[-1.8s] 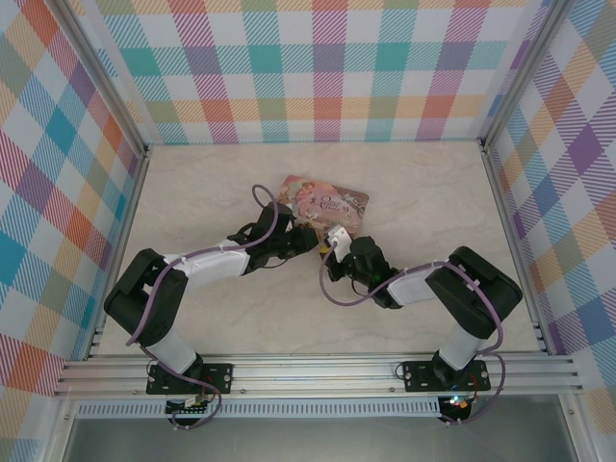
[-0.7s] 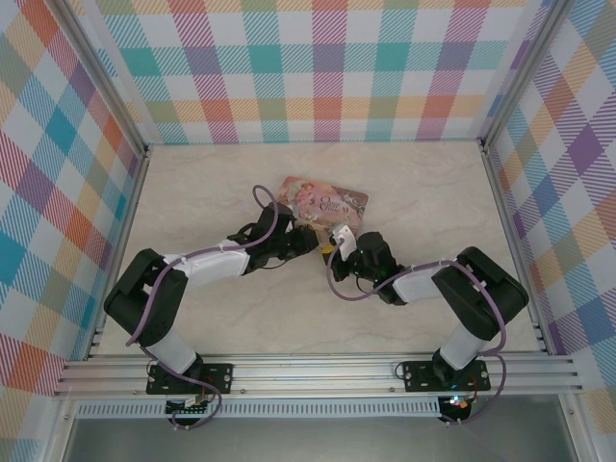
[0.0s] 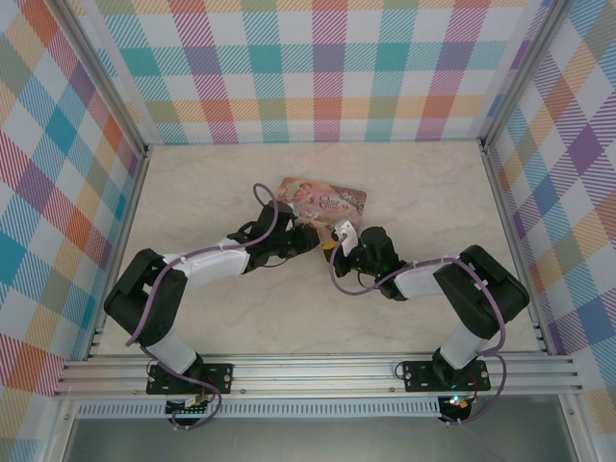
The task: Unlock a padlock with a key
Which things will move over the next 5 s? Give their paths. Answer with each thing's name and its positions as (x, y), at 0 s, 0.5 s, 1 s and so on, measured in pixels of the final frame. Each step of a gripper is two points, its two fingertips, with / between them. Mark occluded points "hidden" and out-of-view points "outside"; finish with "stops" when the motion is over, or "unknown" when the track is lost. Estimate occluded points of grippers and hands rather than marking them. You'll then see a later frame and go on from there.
pink illustrated tin box: (321, 211) (318, 211) (318, 213) (315, 218) (313, 220) (311, 221) (313, 220) stops
small blue padlock: hidden hidden (316, 250) (311, 257) (309, 259) (308, 260) (308, 261) hidden hidden hidden hidden
small silver key: hidden hidden (321, 256) (317, 262) (315, 265) (313, 267) (314, 267) (315, 267) (315, 265) stops
robot's left gripper: (315, 240)/(320, 238) (313, 240)/(320, 237) (299, 243)/(319, 237) (280, 254)/(300, 245) (286, 259)/(298, 248) (296, 264)/(303, 255) (308, 261)/(313, 254) (311, 260)/(314, 256) (311, 259)/(313, 256) stops
robot's right gripper: (322, 244)/(323, 244) (319, 243)/(319, 242) (323, 252)/(324, 252) (318, 259)/(318, 259) (313, 266)/(314, 266) (312, 266)/(313, 265) (312, 266)/(312, 266) (313, 264)/(314, 264) (313, 264)/(316, 263) (322, 255)/(337, 248) (340, 243)/(369, 219)

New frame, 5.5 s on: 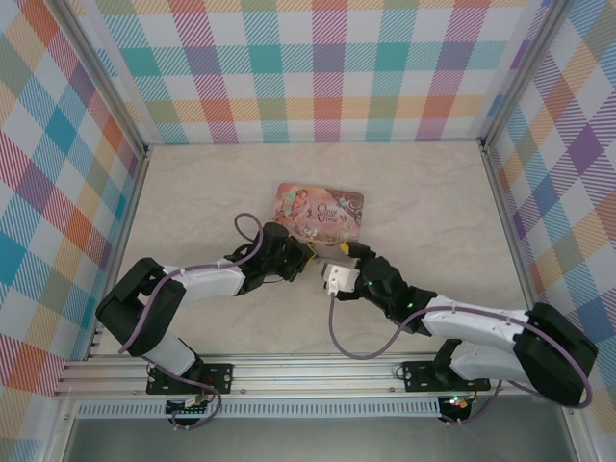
robot's left gripper: (314, 254)/(315, 253) (315, 254)/(315, 253) (315, 254)/(315, 253) (315, 254)/(315, 253) (315, 254)/(315, 253) (314, 252)/(315, 251) (315, 252)/(315, 251) (312, 254)/(314, 252) (288, 244)/(303, 231) (238, 198)/(267, 184) (259, 211)/(286, 202)
robot's right gripper: (334, 272)/(343, 244) (323, 271)/(329, 252) (320, 266)/(325, 252) (317, 262)/(321, 253) (317, 258)/(318, 255) (318, 254)/(318, 254) (318, 254)/(318, 254) (316, 256)/(317, 255) (319, 258)/(320, 257) stops

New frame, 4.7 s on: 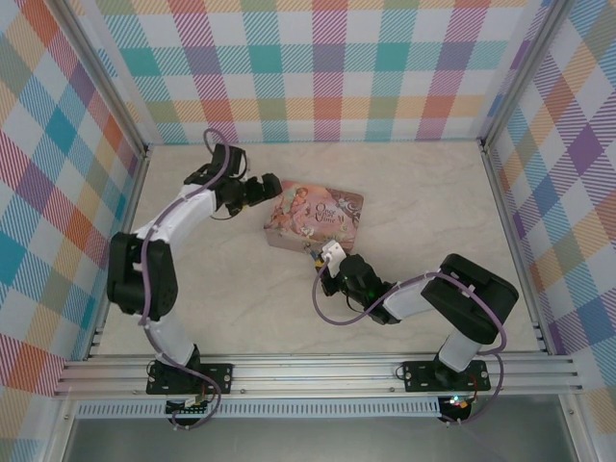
pink illustrated tin box: (315, 218) (314, 218) (313, 219) (312, 220) (307, 222) stops
small blue padlock: (314, 254) (315, 255) (317, 256) (326, 255) (334, 253) (334, 253) (331, 253) (328, 253) stops
small silver key: (319, 262) (321, 262) (323, 263) (332, 262) (337, 261) (337, 262) (332, 261) (326, 260) (321, 259) stops
robot's left gripper: (249, 200)/(278, 190) (259, 212)/(286, 204) (259, 216)/(285, 207) (254, 226)/(281, 216) (253, 238)/(281, 227) (254, 239)/(282, 228) (254, 240)/(282, 230) (252, 245)/(281, 235) stops
robot's right gripper: (320, 259)/(320, 259) (320, 260)/(320, 260) (321, 261)/(322, 261) (331, 261)/(331, 260) (339, 258)/(339, 258) (338, 258)/(338, 258) (339, 258)/(345, 258) (337, 253)/(348, 252) (333, 247)/(342, 248) (325, 240)/(333, 240) (322, 240)/(328, 241)

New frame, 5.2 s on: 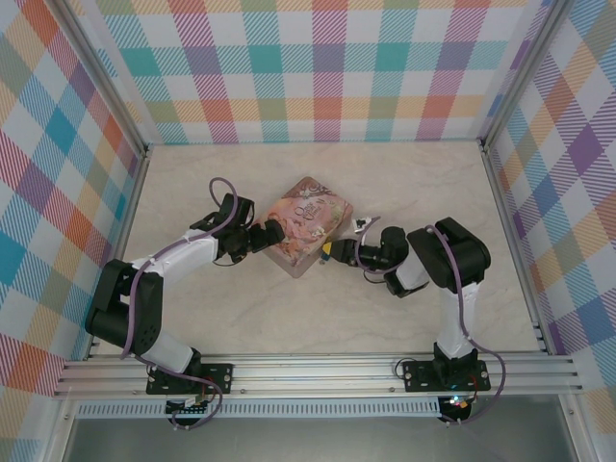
pink illustrated tin box: (304, 225) (304, 227) (304, 227) (301, 225) (298, 223) (296, 220) (294, 218) (291, 213) stops
small blue padlock: (325, 255) (327, 258) (328, 256) (329, 250) (332, 249) (335, 252) stops
robot's left gripper: (251, 247)/(280, 236) (250, 247)/(279, 236) (249, 247)/(278, 236) (249, 247)/(278, 236) (249, 247)/(278, 236) (247, 247)/(276, 236) (237, 236)/(266, 225) (226, 216)/(257, 206) (183, 211)/(218, 199) (178, 235)/(215, 227) (184, 240)/(220, 236)
robot's right gripper: (324, 244)/(328, 245) (327, 247)/(329, 247) (330, 247)/(330, 247) (334, 239)/(334, 239) (332, 223)/(333, 223) (339, 224)/(341, 225) (359, 243)/(383, 242) (366, 250)/(397, 250) (392, 232)/(425, 233) (408, 234)/(442, 234) (403, 226)/(435, 224)

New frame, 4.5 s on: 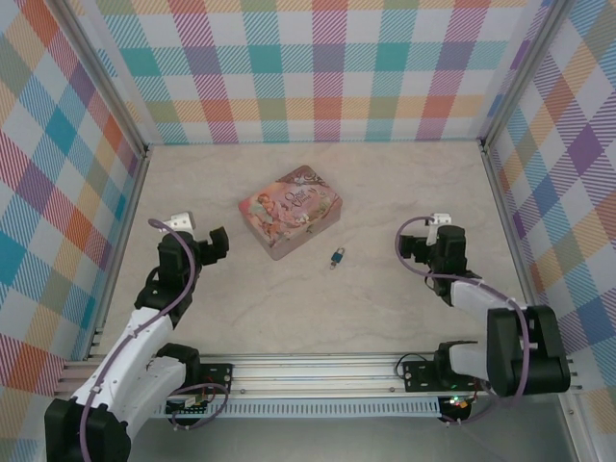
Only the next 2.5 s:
robot's left gripper: (179, 235)/(215, 228) (185, 240)/(220, 236) (197, 239)/(231, 239) (208, 230)/(241, 235) (196, 219)/(228, 219) (198, 223)/(229, 222)
robot's right gripper: (408, 234)/(441, 234) (404, 225)/(436, 223) (407, 221)/(439, 220) stops

